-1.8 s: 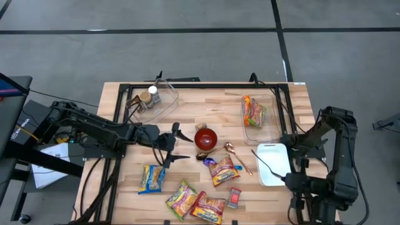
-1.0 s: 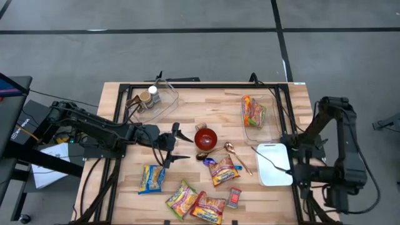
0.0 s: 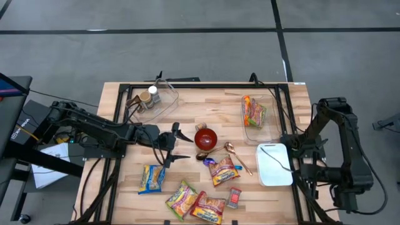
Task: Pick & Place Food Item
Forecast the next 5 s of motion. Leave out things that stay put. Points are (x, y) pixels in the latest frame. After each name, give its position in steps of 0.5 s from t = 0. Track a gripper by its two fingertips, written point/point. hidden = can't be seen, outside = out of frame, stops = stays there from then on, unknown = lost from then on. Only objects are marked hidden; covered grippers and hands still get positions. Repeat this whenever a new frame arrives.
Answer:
iridescent spoon with teal handle: (279, 162) (280, 163) (280, 163) (276, 167) (273, 169) stops
robot's left gripper: (194, 142)/(190, 157) (194, 143)/(190, 157) (194, 143)/(190, 157) (194, 142)/(190, 157) (194, 142)/(190, 157) (194, 143)/(190, 157) (194, 142)/(190, 157) (194, 141)/(191, 156) (192, 146)/(188, 160) (179, 147)/(177, 160) (166, 144)/(168, 156)
robot's right gripper: (293, 172)/(293, 172) (293, 172)/(293, 172) (293, 173)/(293, 173) (293, 175)/(293, 173) (292, 175)/(292, 171) (283, 166)/(283, 162) (268, 155)/(269, 151) (251, 144)/(253, 140) (228, 153)/(228, 149) (221, 152)/(221, 147) (223, 152)/(223, 147)

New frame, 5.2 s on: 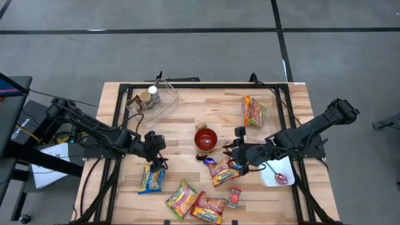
blue ramen packet: (152, 179) (152, 179) (152, 179) (158, 176) (170, 172) (177, 173) (177, 179) (176, 185) (176, 188) stops
robot's left gripper: (165, 147)/(168, 159) (159, 158)/(164, 168) (160, 164)/(163, 171) (167, 169)/(167, 169) (176, 163)/(176, 163) (177, 178)/(177, 178) (174, 183)/(174, 183) (177, 186)/(177, 186) stops
robot's right gripper: (223, 151)/(223, 147) (223, 143)/(223, 139) (220, 136)/(220, 132) (220, 136)/(219, 131) (220, 145)/(220, 140) (217, 160)/(215, 156) (203, 174)/(200, 166) (194, 182)/(189, 172) (195, 182)/(189, 173) (187, 186)/(181, 177) (187, 187)/(182, 178)

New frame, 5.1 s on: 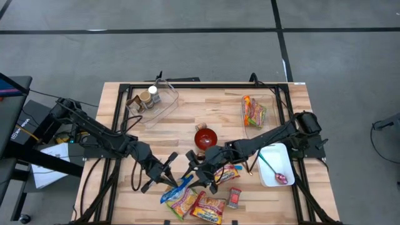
blue ramen packet: (177, 189) (177, 189) (177, 190) (178, 190) (179, 190) (190, 173) (202, 151) (226, 123) (254, 99) (262, 100) (266, 102)
robot's left gripper: (177, 188)/(177, 188) (178, 187)/(178, 187) (180, 187)/(180, 187) (183, 184)/(180, 188) (185, 174)/(177, 187) (176, 154)/(175, 164) (170, 150)/(170, 151) stops
robot's right gripper: (187, 187)/(182, 179) (187, 187)/(181, 178) (184, 182)/(184, 182) (185, 182)/(185, 182) (186, 182)/(186, 182) (187, 182)/(187, 182) (200, 165)/(200, 165) (237, 114)/(237, 114) (263, 98)/(263, 98) (268, 101)/(268, 101) (276, 103)/(276, 103)

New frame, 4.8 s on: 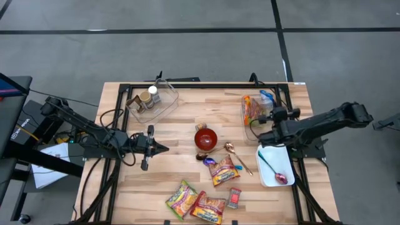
blue ramen packet: (266, 101) (267, 104) (267, 107) (267, 110) (267, 111) (267, 111) (266, 111) hidden hidden (265, 112) (265, 112)
robot's left gripper: (169, 149)/(169, 149) (170, 147)/(170, 147) (170, 147)/(170, 147) (170, 147)/(170, 147) (170, 147)/(170, 147) (170, 147)/(170, 147) (170, 147)/(170, 147) (170, 147)/(170, 147) (170, 147)/(170, 147) (170, 146)/(170, 148) (184, 150)/(183, 156)
robot's right gripper: (274, 102)/(274, 102) (273, 106)/(273, 106) (267, 109)/(271, 107) (263, 106)/(272, 104) (270, 105)/(270, 104) (272, 103)/(272, 103) (269, 102)/(269, 102) (264, 102)/(264, 102) (265, 101)/(265, 101) (258, 104)/(264, 101) (255, 108)/(260, 104)

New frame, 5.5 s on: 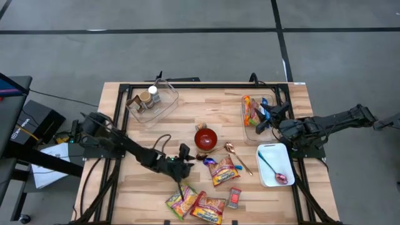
gold spoon: (211, 152) (211, 152) (211, 152) (211, 152) (211, 152) (211, 153) (211, 154) (212, 154) (214, 148) (216, 142) (217, 145)
robot's left gripper: (196, 158)/(194, 163) (195, 155)/(193, 160) (198, 155)/(195, 159) (201, 156)/(198, 160) (200, 158)/(197, 162) (198, 159)/(198, 160) (197, 161)/(197, 161) (197, 162)/(197, 162) (197, 159)/(197, 159) (200, 152)/(200, 152) (201, 154)/(201, 154)
robot's right gripper: (255, 108)/(260, 104) (255, 108)/(260, 104) (255, 108)/(260, 104) (255, 108)/(260, 104) (255, 108)/(260, 104) (255, 108)/(260, 104) (255, 108)/(260, 104) (253, 112)/(258, 106) (249, 132)/(252, 124) (237, 154)/(237, 146) (218, 157)/(217, 151)

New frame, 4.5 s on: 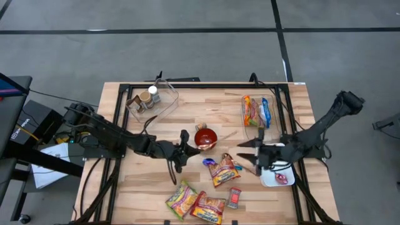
gold spoon: (216, 142) (217, 145) (217, 145) (217, 145) (217, 145) (219, 146) (226, 144) (242, 141) (256, 153) (267, 159) (267, 160)
robot's left gripper: (200, 152)/(200, 152) (201, 154)/(201, 154) (200, 155)/(200, 155) (200, 155)/(200, 155) (201, 155)/(201, 155) (202, 154)/(202, 155) (197, 142)/(197, 146) (184, 132)/(185, 138) (183, 122)/(184, 128) (185, 117)/(186, 123) (186, 117)/(187, 122)
robot's right gripper: (237, 154)/(237, 146) (218, 157)/(217, 151) (215, 150)/(214, 144) (215, 149)/(214, 146) (215, 147)/(215, 145) (216, 147)/(216, 147) (222, 144)/(222, 144) (241, 140)/(241, 140) (259, 152)/(259, 152) (271, 160)/(271, 160) (272, 161)/(272, 161)

